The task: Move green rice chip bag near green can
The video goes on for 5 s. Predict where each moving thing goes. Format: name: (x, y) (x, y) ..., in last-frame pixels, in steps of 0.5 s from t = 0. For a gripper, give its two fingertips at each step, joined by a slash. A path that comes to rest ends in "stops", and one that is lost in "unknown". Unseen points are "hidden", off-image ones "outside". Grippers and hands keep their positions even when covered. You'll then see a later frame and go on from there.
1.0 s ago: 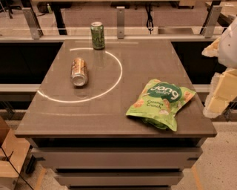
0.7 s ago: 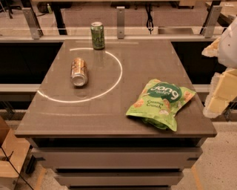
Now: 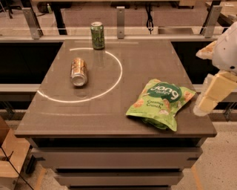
green rice chip bag: (160, 104) (160, 104) (160, 104) (160, 104) (160, 104) (161, 104) (162, 105) (162, 101) (161, 98) (160, 89) (154, 65)
robot gripper with beige fingers: (197, 112)/(197, 55) (195, 111)/(194, 53) (177, 112)/(176, 59) (158, 115)/(157, 68) (149, 119)/(150, 76) (152, 121)/(154, 81) (152, 122)/(156, 83) (150, 116)/(153, 86) (147, 109)/(151, 88) (146, 100)/(150, 80) (144, 73)/(148, 55)

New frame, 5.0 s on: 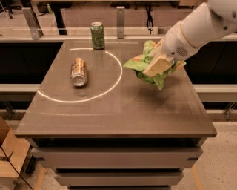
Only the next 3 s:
green rice chip bag: (154, 65) (155, 57) (150, 53) (132, 43) (119, 40) (114, 45) (112, 46)
robot gripper with beige fingers: (144, 73)/(148, 55) (145, 65)/(149, 47) (140, 61)/(144, 43) (124, 51)/(129, 35) (112, 47)/(117, 33) (106, 50)/(111, 37) (103, 52)/(109, 39)

